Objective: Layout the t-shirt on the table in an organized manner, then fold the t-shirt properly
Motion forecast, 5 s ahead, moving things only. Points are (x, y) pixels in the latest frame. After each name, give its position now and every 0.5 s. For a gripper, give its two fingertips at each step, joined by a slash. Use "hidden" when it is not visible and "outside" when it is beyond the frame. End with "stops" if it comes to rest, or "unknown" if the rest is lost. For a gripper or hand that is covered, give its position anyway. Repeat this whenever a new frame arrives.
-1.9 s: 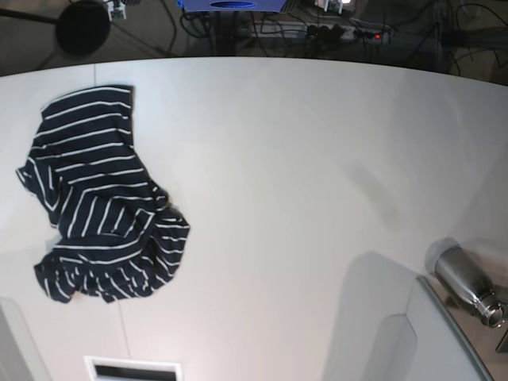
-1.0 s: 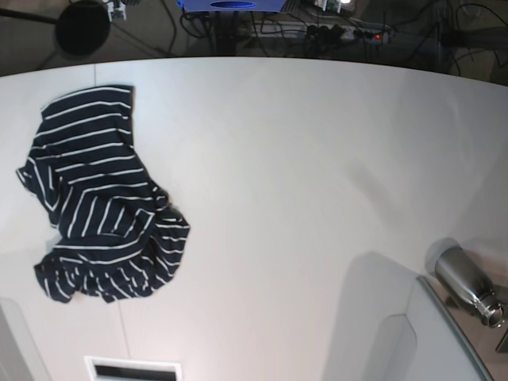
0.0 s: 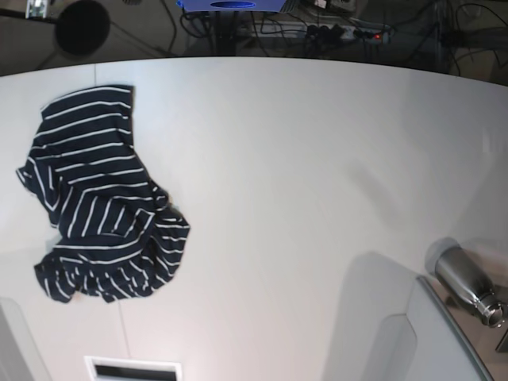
navy white-striped t-shirt: (102, 202) (102, 202) (102, 202) (102, 202) (102, 200) (102, 198) (104, 190) (108, 180) (108, 180) (108, 180) (123, 176)
robot's left gripper: outside (330, 88)/(330, 88) (325, 111)/(325, 111) (342, 120)/(342, 120) (343, 120)/(339, 119) (343, 125)/(339, 124) (340, 130)/(336, 129) (340, 134)/(336, 133) (341, 129)/(338, 128) (340, 126)/(336, 126) (338, 135)/(337, 135)
robot's right gripper: (53, 7)/(53, 7) (49, 149)/(17, 142) (148, 170)/(115, 180) (175, 200)/(153, 207) (165, 206)/(159, 208) (156, 206)/(155, 206) (147, 150)/(145, 150) (167, 199)/(133, 205) (154, 200)/(130, 202) (144, 184)/(138, 185) (157, 209)/(155, 209)

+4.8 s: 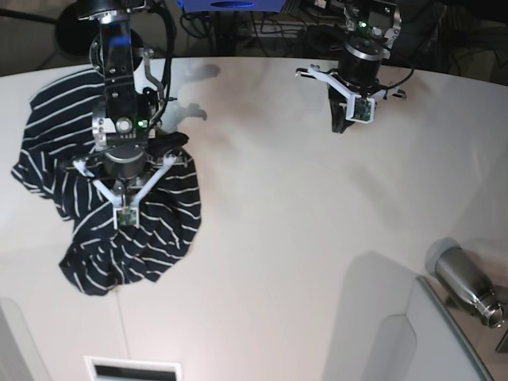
navy white-striped t-shirt: (108, 180) (145, 170) (161, 165) (164, 164) (164, 164) (164, 164) (164, 164) (164, 164) (165, 167) (179, 176) (199, 174)
robot's left gripper: (339, 127)/(337, 126) (343, 153)/(343, 153) (406, 147)/(405, 147) (370, 128)/(356, 130) (293, 150)/(293, 150) (341, 140)/(341, 140) (396, 165)/(395, 165) (401, 152)/(401, 152) (401, 138)/(401, 138) (402, 141)/(402, 141) (392, 140)/(391, 140)
robot's right gripper: (136, 195)/(133, 195) (238, 187)/(236, 188) (279, 142)/(272, 148) (277, 175)/(243, 195) (166, 194)/(162, 195) (201, 243)/(180, 247) (228, 242)/(199, 254) (219, 241)/(191, 251) (216, 250)/(213, 251) (307, 255)/(304, 257) (363, 208)/(342, 240)

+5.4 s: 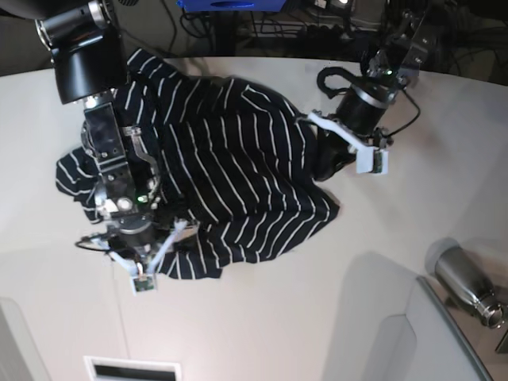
navy white-striped t-shirt: (202, 167) (202, 167) (238, 166) (259, 168) (262, 168) (271, 171) (266, 201) (261, 213) (265, 212) (279, 210) (275, 210)
robot's left gripper: (315, 172)/(315, 172) (258, 152)/(258, 152) (344, 156)/(343, 156) (335, 237)/(335, 237) (298, 145)/(298, 145) (335, 139)/(335, 139) (324, 216)/(323, 216) (361, 243)/(361, 243) (298, 165)/(297, 165) (367, 153)/(367, 153) (385, 185)/(384, 185)
robot's right gripper: (163, 262)/(147, 264) (82, 238)/(79, 238) (86, 235)/(83, 235) (131, 206)/(128, 207) (115, 201)/(112, 202) (176, 154)/(174, 156) (239, 112)/(237, 115) (174, 178)/(171, 180) (191, 220)/(188, 221) (177, 229)/(175, 230) (191, 231)/(189, 233)

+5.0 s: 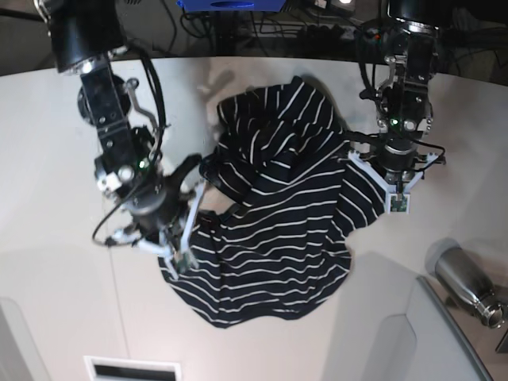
navy white-striped t-shirt: (275, 210) (268, 210) (260, 211) (246, 213) (216, 210) (211, 210) (210, 210) (210, 210) (223, 206) (256, 207) (256, 211)
robot's left gripper: (385, 185)/(384, 185) (374, 168)/(374, 168) (402, 150)/(402, 150) (402, 150)/(401, 150) (321, 145)/(321, 145) (290, 115)/(271, 110) (310, 111)/(264, 99) (320, 120)/(319, 119) (382, 153)/(380, 153) (441, 206)/(440, 206) (463, 215)/(438, 217)
robot's right gripper: (191, 231)/(189, 233) (190, 269)/(162, 274) (186, 255)/(165, 255) (124, 250)/(123, 249) (74, 233)/(73, 232) (64, 240)/(63, 239) (60, 240)/(59, 240) (60, 239)/(59, 239) (62, 233)/(61, 233) (97, 236)/(95, 236) (93, 237)/(91, 237)

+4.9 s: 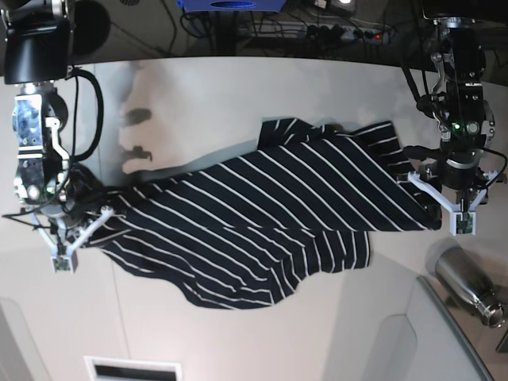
navy white-striped t-shirt: (256, 211) (252, 210) (252, 210) (252, 210) (250, 208) (252, 206) (255, 200) (258, 192) (260, 185) (260, 185) (253, 187)
robot's left gripper: (455, 212)/(435, 213) (422, 190)/(394, 185) (289, 110)/(263, 101) (270, 135)/(245, 125) (241, 133)/(239, 132) (310, 117)/(309, 116) (407, 132)/(406, 131) (455, 130)/(454, 129) (444, 122)/(443, 121) (464, 130)/(438, 113) (489, 140)/(488, 140)
robot's right gripper: (93, 236)/(91, 236) (93, 237)/(91, 237) (91, 235)/(90, 235) (92, 234)/(91, 234) (92, 235)/(90, 234) (90, 241)/(88, 241) (80, 241)/(78, 241) (83, 201)/(82, 201) (91, 181)/(72, 176) (140, 242)/(128, 243) (138, 235)/(137, 235)

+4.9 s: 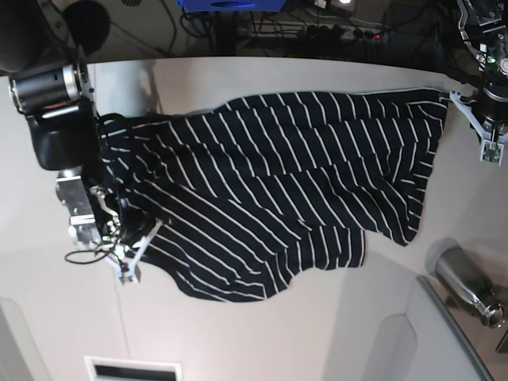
navy white-striped t-shirt: (260, 185) (221, 194) (192, 192) (190, 192) (190, 192) (190, 192) (190, 192) (190, 192) (190, 192) (196, 194) (213, 200)
robot's left gripper: (486, 138)/(486, 138) (486, 139)/(485, 139) (458, 141)/(457, 141) (430, 172)/(407, 172) (411, 172)/(389, 179) (376, 186)/(354, 192) (369, 198)/(348, 205) (363, 198)/(349, 203) (355, 203)/(353, 204) (402, 252)/(400, 252) (428, 294)/(427, 294)
robot's right gripper: (144, 239)/(143, 239) (69, 223)/(68, 223) (67, 222)/(66, 222) (104, 219)/(101, 218) (110, 215)/(107, 215) (110, 215)/(107, 215) (110, 215)/(107, 215) (109, 205)/(107, 205) (109, 209)/(106, 209) (116, 208)/(114, 209) (130, 204)/(127, 205)

